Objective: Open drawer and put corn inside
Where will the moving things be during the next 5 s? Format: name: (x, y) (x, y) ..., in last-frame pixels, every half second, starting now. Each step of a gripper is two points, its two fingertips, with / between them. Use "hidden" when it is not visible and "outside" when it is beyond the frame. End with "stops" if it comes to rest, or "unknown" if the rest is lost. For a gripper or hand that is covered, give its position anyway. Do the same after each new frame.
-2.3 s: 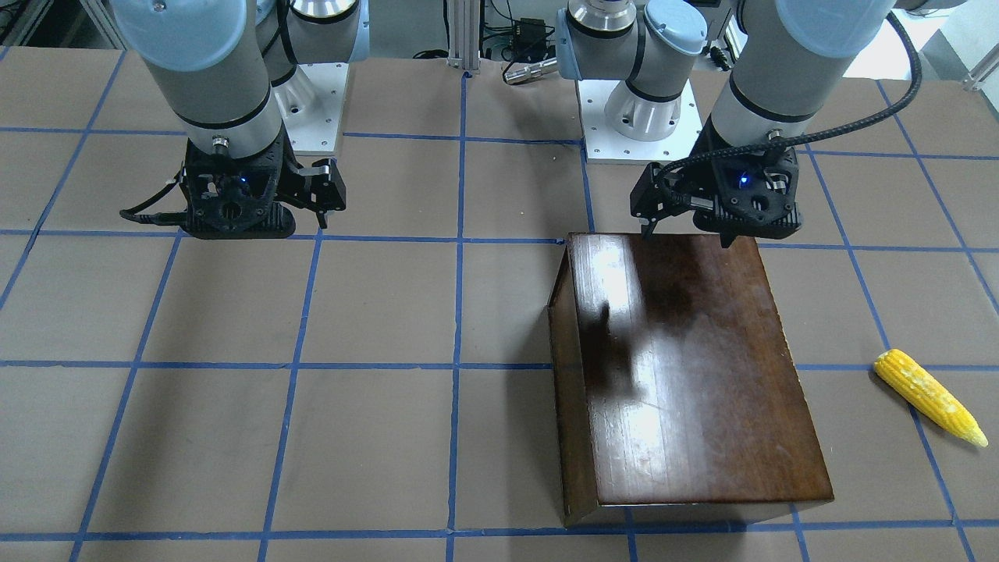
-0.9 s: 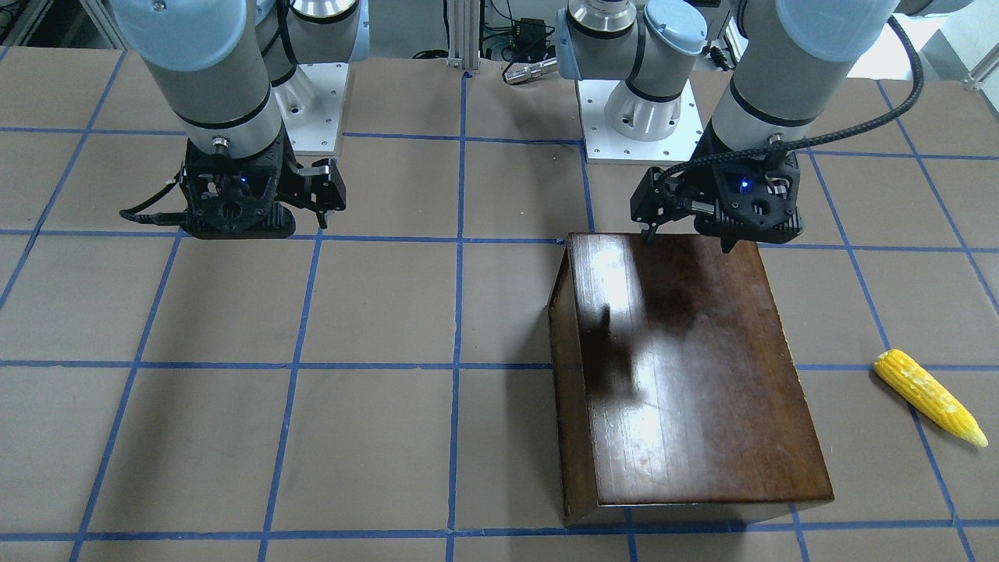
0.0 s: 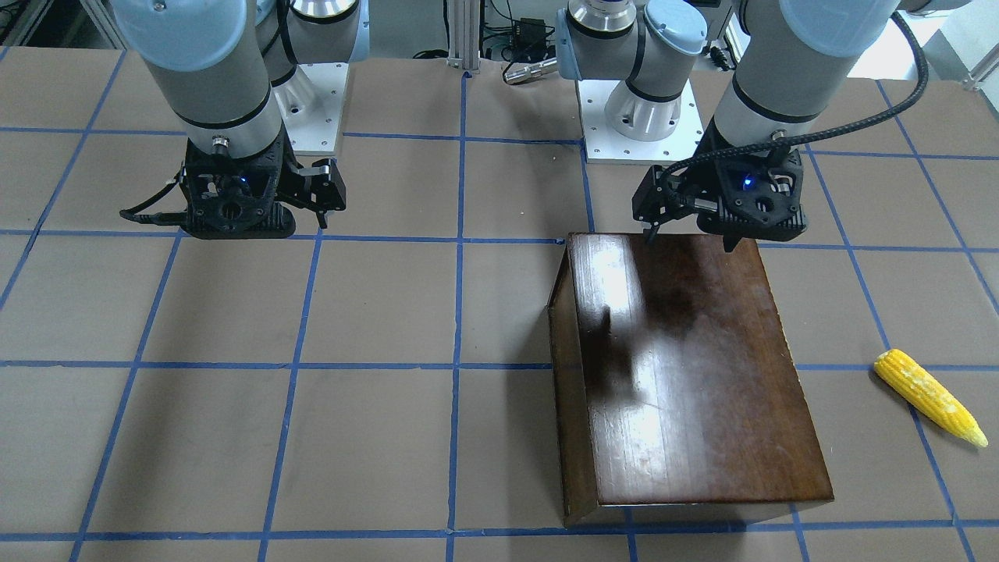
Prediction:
robot's left gripper: (721, 247)/(649, 240) (765, 257)/(692, 254) (862, 278)/(791, 276) (925, 306)/(857, 300) (916, 345)/(860, 335) (872, 367)/(823, 357) (843, 387)/(794, 375) (828, 395)/(782, 383) (814, 393)/(770, 381) (816, 394)/(773, 383) (821, 395)/(778, 384)

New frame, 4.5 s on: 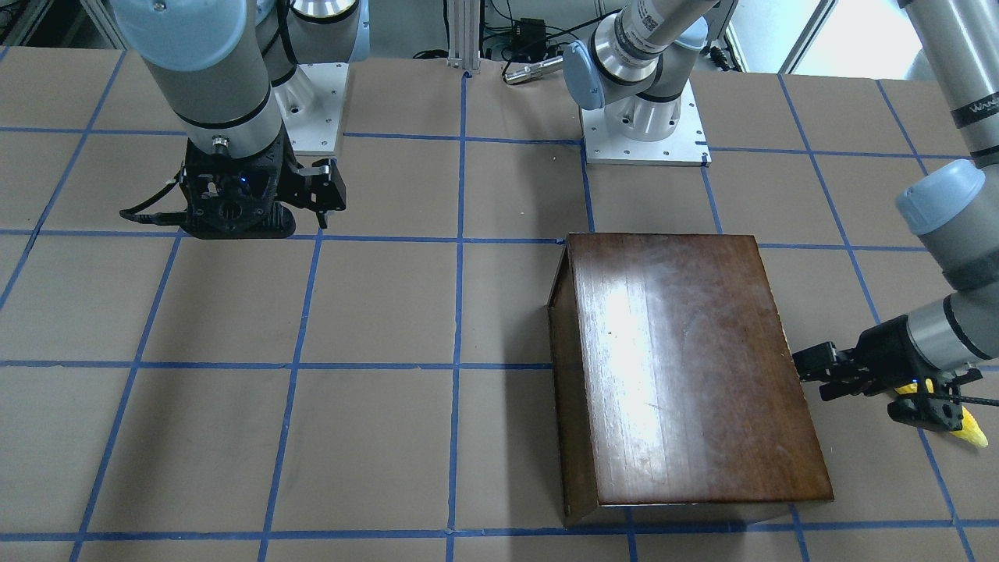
wooden drawer with pale interior: hidden (710, 376) (713, 376) (728, 376) (742, 376) (750, 376) (758, 376) (767, 376) (776, 376) (785, 376) (788, 376)
robot's left gripper: (817, 394)/(773, 383) (822, 395)/(778, 384) (829, 398)/(784, 387) (844, 396)/(800, 385) (863, 397)/(817, 387) (874, 396)/(828, 386) (885, 398)/(838, 388) (892, 395)/(844, 385) (904, 396)/(855, 385) (917, 401)/(868, 391) (925, 401)/(875, 391)

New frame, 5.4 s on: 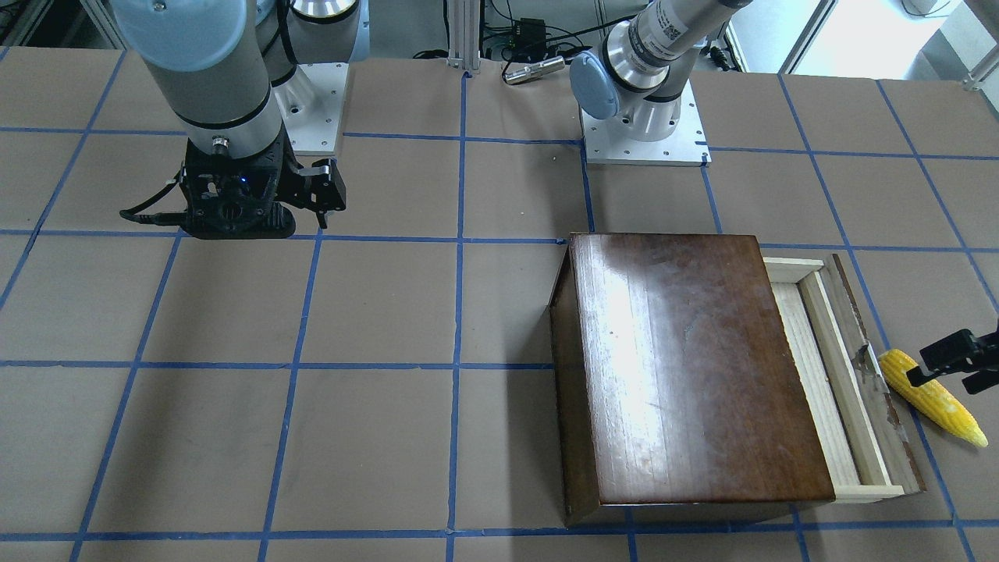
yellow corn cob: (930, 397) (930, 397) (930, 397) (930, 397) (931, 397) (932, 400) (941, 400) (978, 393) (963, 388) (922, 384) (885, 381)
robot's left gripper: (961, 389)/(910, 382) (997, 376)/(948, 382) (990, 368)/(947, 389) (960, 371)/(923, 397) (938, 373)/(904, 400) (924, 379)/(900, 400) (927, 384)/(913, 397) (976, 384)/(958, 396) outside/(995, 377) (956, 357)/(938, 359) (868, 358)/(850, 356)

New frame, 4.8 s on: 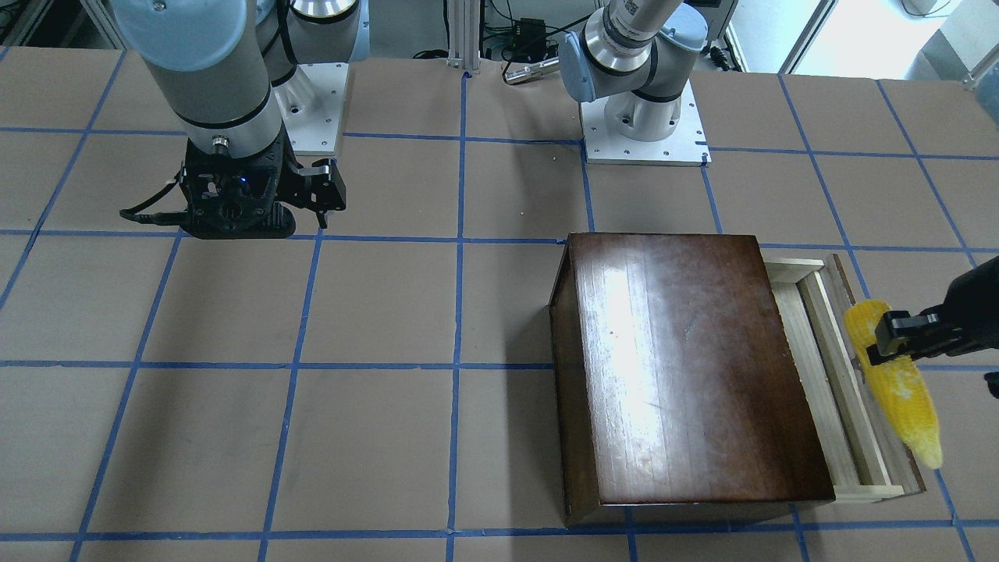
yellow corn cob: (894, 381) (866, 381) (839, 381) (824, 383) stops
robot's left gripper: (890, 358)/(871, 357) (849, 360)/(831, 357) (832, 361)/(816, 358) (821, 365)/(806, 362) (832, 366)/(795, 360) (865, 362)/(802, 351) (892, 357)/(821, 347) (846, 321)/(771, 320) (782, 276)/(706, 275) (723, 246)/(650, 244) (698, 237)/(626, 233)

